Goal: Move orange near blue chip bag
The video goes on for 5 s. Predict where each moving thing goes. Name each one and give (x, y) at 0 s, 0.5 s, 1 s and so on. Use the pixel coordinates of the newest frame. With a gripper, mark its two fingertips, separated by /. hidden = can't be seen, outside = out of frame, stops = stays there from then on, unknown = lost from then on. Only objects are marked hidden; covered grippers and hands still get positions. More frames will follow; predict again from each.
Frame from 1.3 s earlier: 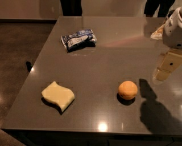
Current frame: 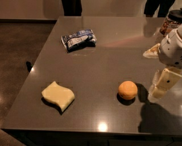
orange: (128, 90) (128, 90) (128, 90) (128, 90) (128, 90) (128, 90) (128, 90) (128, 91) (128, 92) (116, 81) (99, 67)
robot gripper: (144, 55)/(152, 101) (132, 62)/(141, 108) (124, 65)/(130, 111) (122, 67)/(127, 111) (120, 69)/(124, 112) (119, 74)/(121, 108) (117, 81)/(119, 100) (117, 82)/(118, 99) (117, 83)/(118, 100) (106, 72)/(106, 88) (91, 59)/(90, 72)

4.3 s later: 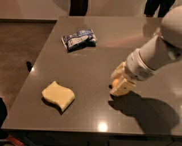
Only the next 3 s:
orange: (121, 85) (105, 71) (94, 59) (89, 48) (88, 45) (89, 45) (93, 47)
robot gripper: (111, 77)/(111, 93) (96, 63)/(95, 77) (87, 51)/(85, 63) (82, 41)/(79, 52) (81, 38)/(78, 47) (84, 38)/(80, 47) (88, 40)/(84, 49)

